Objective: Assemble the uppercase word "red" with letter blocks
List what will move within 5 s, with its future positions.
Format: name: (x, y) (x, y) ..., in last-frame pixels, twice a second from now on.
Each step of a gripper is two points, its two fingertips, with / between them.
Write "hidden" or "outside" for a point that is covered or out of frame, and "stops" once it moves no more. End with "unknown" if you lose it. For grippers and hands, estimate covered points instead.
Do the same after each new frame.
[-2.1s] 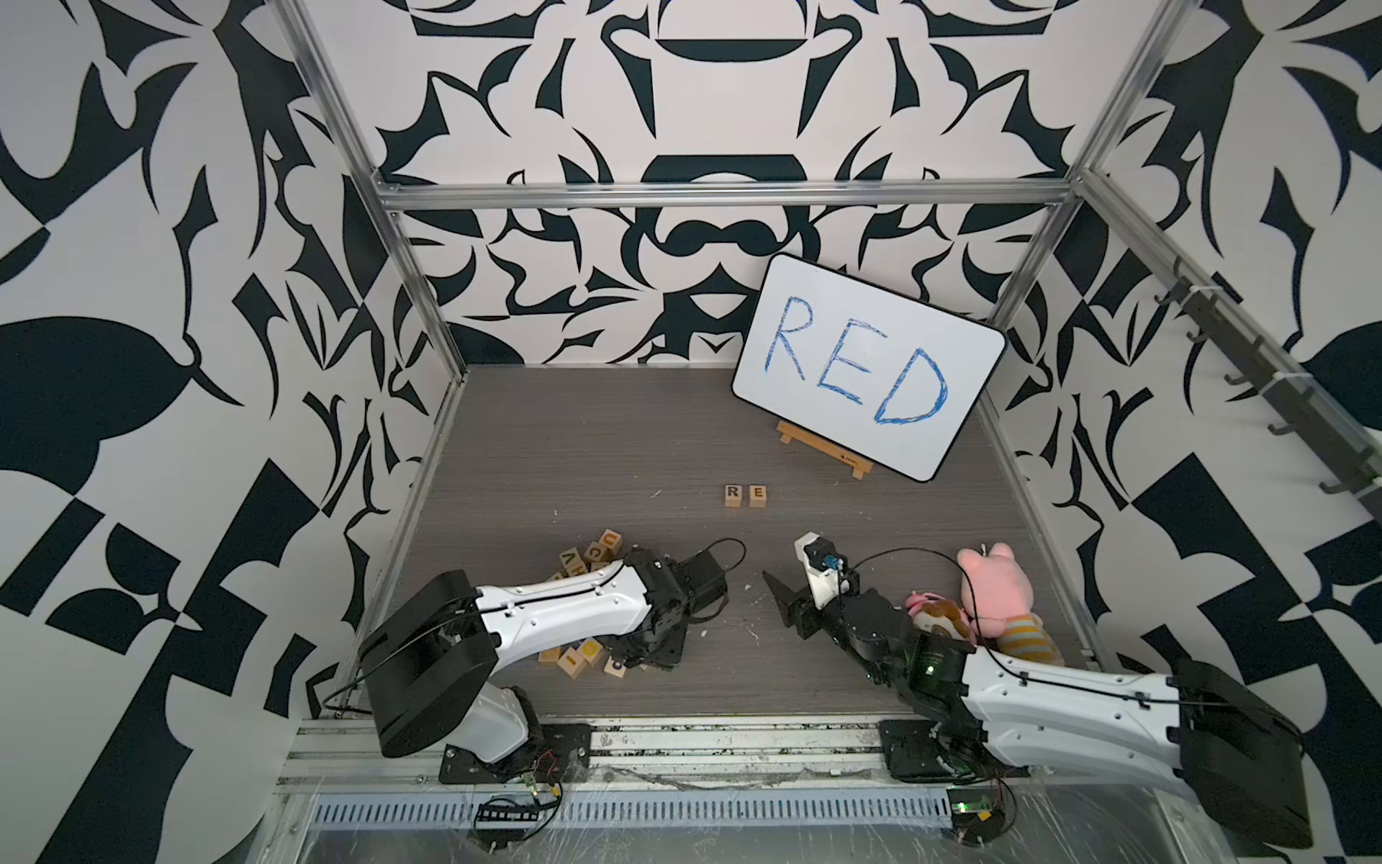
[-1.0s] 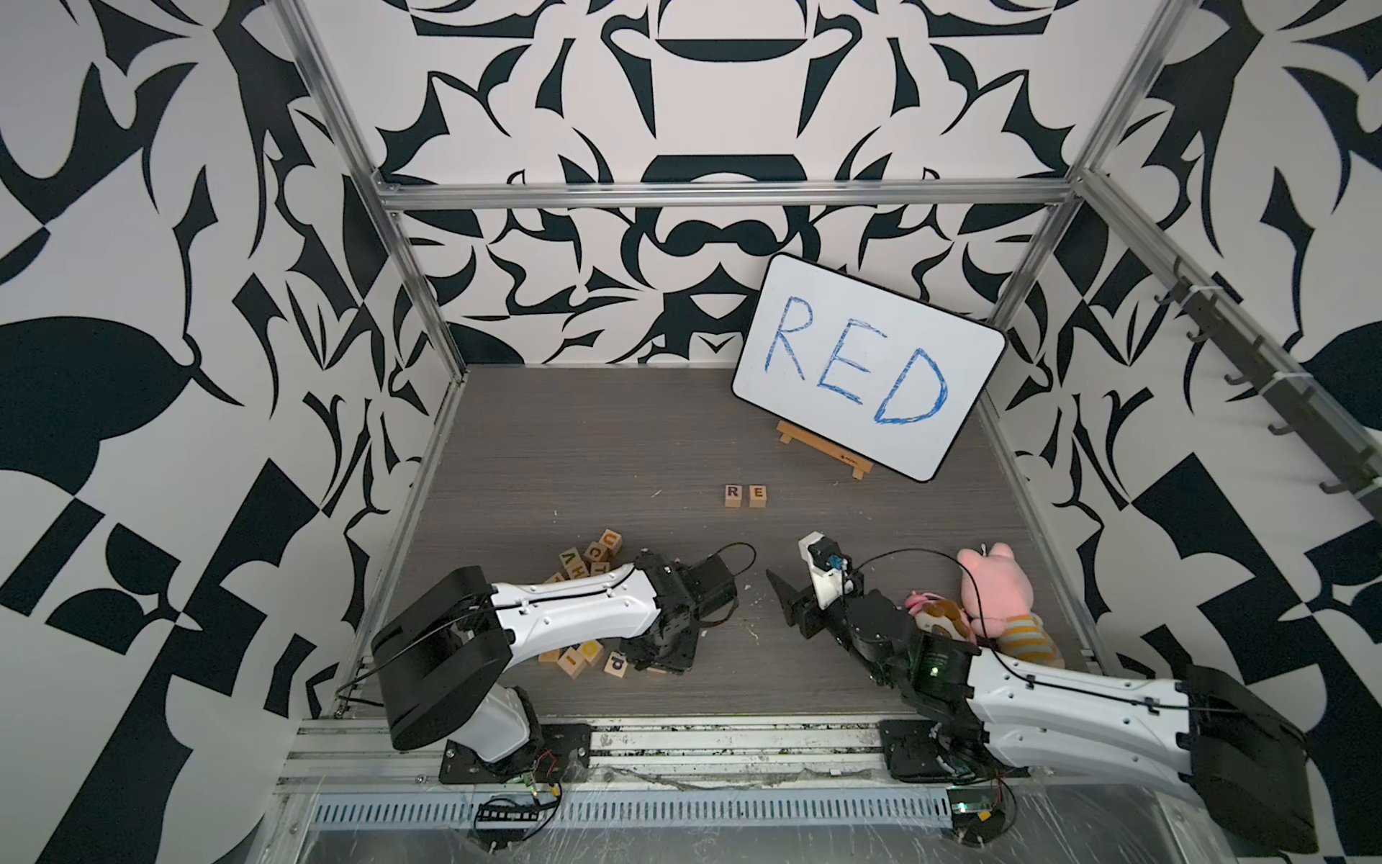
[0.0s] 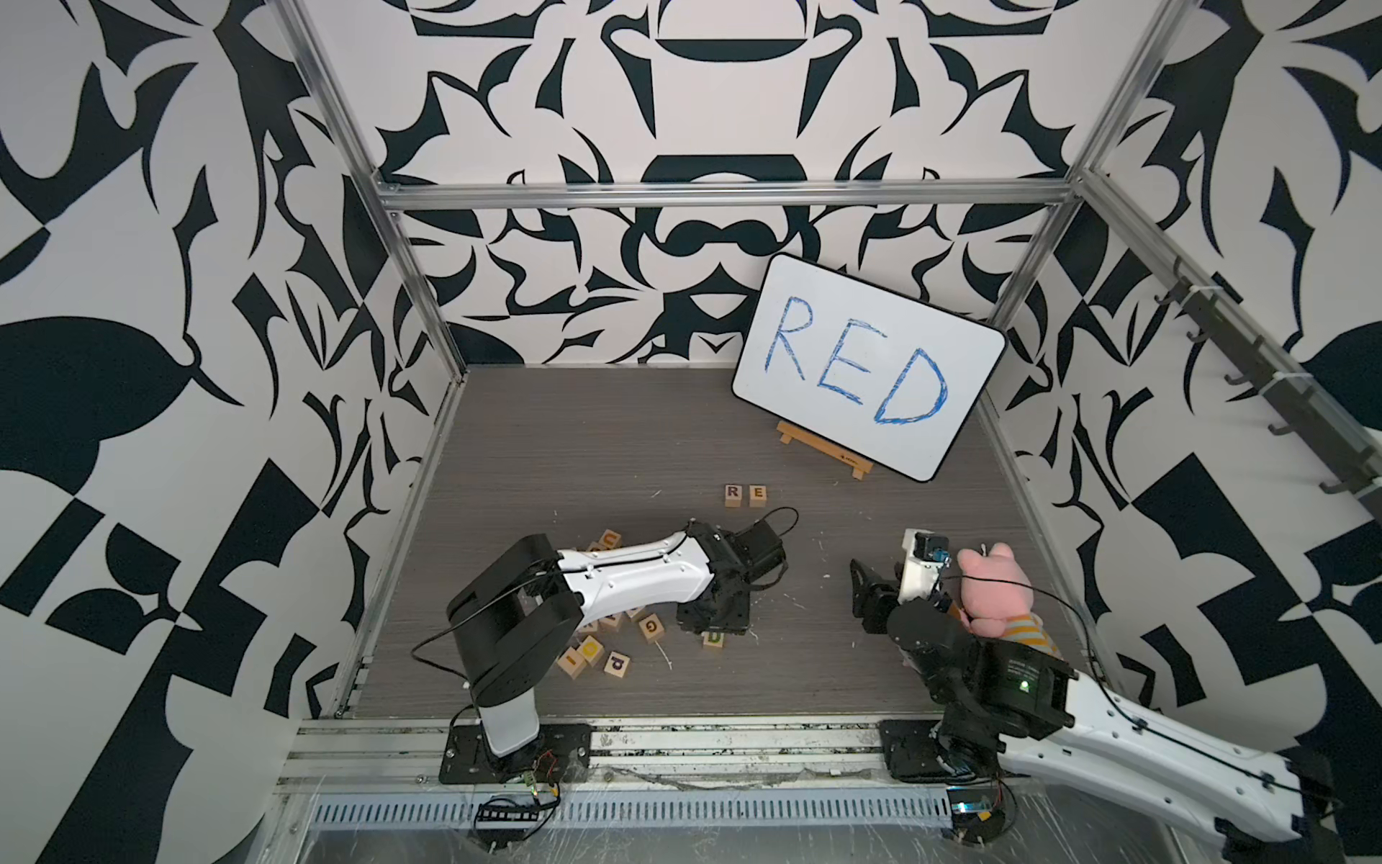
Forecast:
wooden block with green letter D: (713, 637) (713, 637) hidden hidden hidden hidden hidden hidden hidden (784, 495) (784, 495)
robot's left gripper: (701, 620)/(729, 622) (668, 576)/(704, 567) (620, 571)/(652, 551) (616, 573)/(647, 552) (618, 576)/(648, 554) (621, 576)/(651, 554) (676, 549)/(710, 537) (707, 531)/(739, 521) (701, 528)/(731, 515) (708, 537)/(736, 523) (710, 537)/(738, 523)
robot's right gripper: (851, 565)/(888, 567) (789, 604)/(823, 605) (713, 633)/(747, 635) (695, 646)/(730, 649) (698, 636)/(729, 640) (710, 631)/(725, 634) (762, 569)/(777, 568) (799, 505)/(813, 504) (781, 494)/(794, 492) stops

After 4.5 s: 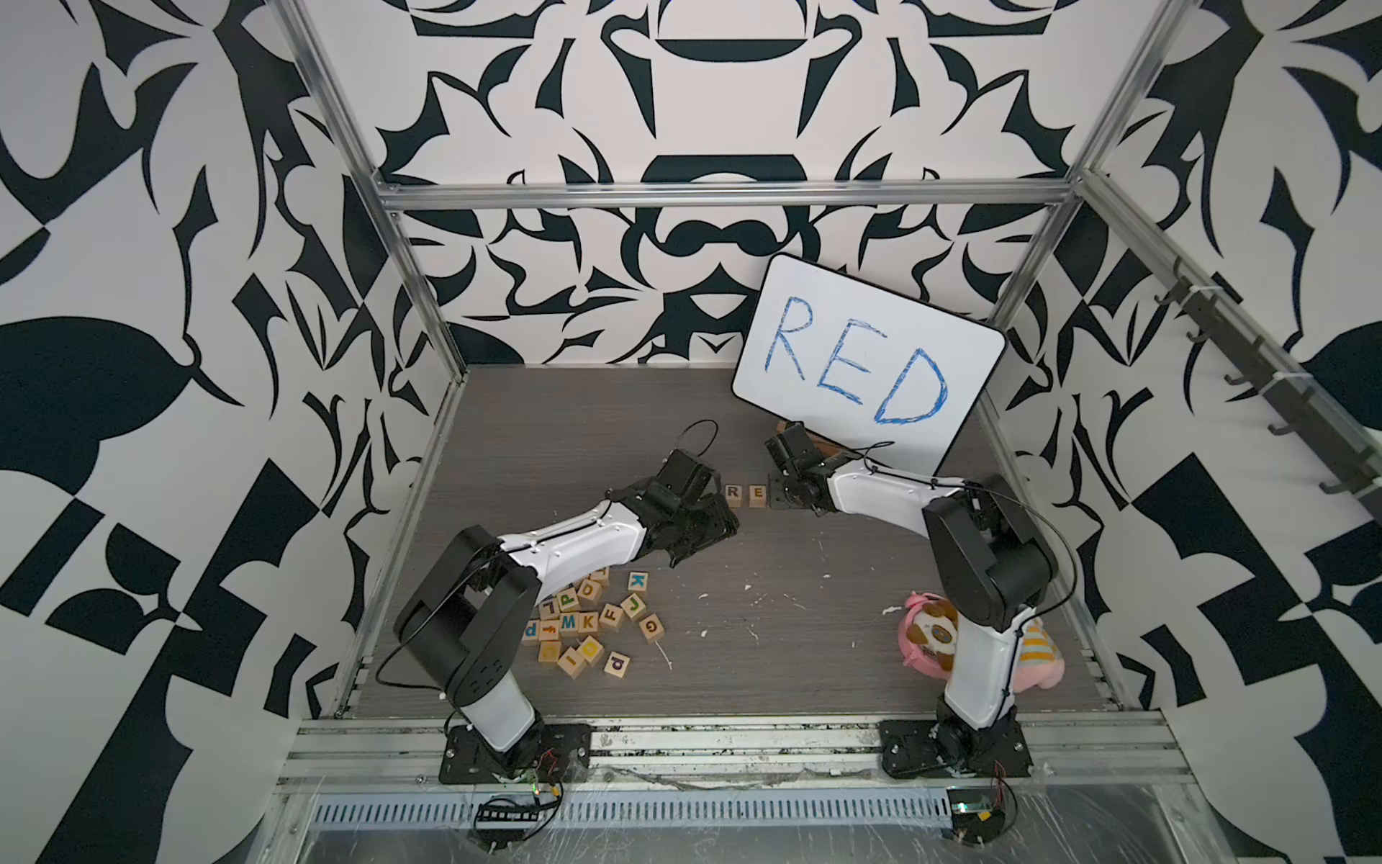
robot's left gripper: (708, 537)/(736, 523) (710, 537)/(738, 523) (710, 537)/(738, 523) (711, 536)/(739, 522) (717, 529)/(746, 516) (734, 516)/(767, 510) (728, 518)/(775, 523) (699, 483)/(755, 496) (546, 453)/(604, 436) (483, 486)/(537, 460) (474, 519)/(528, 499)
robot's right gripper: (782, 491)/(795, 491) (776, 493)/(794, 493) (776, 491)/(791, 491) (772, 488)/(789, 489) (772, 480)/(793, 481) (853, 473)/(883, 478) (894, 483)/(955, 496) (899, 492)/(960, 504) (886, 492)/(953, 493) (881, 499)/(942, 497) (875, 507)/(931, 507)

